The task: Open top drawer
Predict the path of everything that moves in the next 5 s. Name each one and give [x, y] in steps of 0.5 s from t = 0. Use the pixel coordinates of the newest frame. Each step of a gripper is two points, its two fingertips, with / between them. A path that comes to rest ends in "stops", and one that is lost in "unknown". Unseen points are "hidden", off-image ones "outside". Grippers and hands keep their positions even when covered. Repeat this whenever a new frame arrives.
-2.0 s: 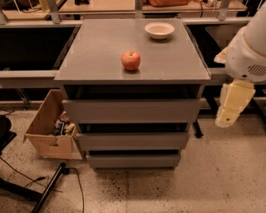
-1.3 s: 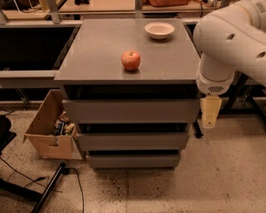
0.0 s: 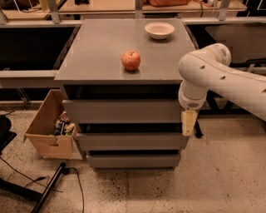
gray drawer: [132, 104] [132, 104] [132, 104] [132, 105] [132, 108] [132, 111] [132, 111] [132, 111] [132, 111] [132, 111] [132, 113]
yellow-fingered robot gripper: [187, 134]/[186, 90] [180, 132]/[180, 94] [177, 124]/[178, 102] [177, 116]/[177, 108] [178, 114]/[178, 110] [179, 115]/[179, 111] [179, 115]/[179, 111] [179, 117]/[179, 108] [180, 126]/[179, 98] [180, 134]/[180, 93] [180, 141]/[180, 106]

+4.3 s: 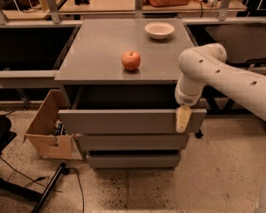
gray drawer: [132, 111] [132, 112] [133, 115] [132, 117] [132, 121] [132, 121] [132, 122] [132, 128] [132, 136] [132, 139] [132, 146]
yellow-fingered robot gripper: [180, 131]/[180, 91] [179, 139]/[179, 100] [180, 146]/[180, 116] [180, 138]/[180, 124] [181, 139]/[181, 126] [182, 140]/[181, 128] [182, 141]/[182, 131] [186, 149]/[185, 142] [188, 152]/[187, 146] [195, 165]/[193, 160] [202, 177]/[200, 173]

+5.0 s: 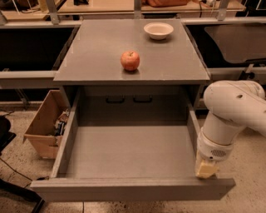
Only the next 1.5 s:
yellow-fingered robot gripper: [202, 177]/[200, 173] [207, 188]/[205, 183] [208, 191]/[206, 186] [211, 202]/[203, 172]

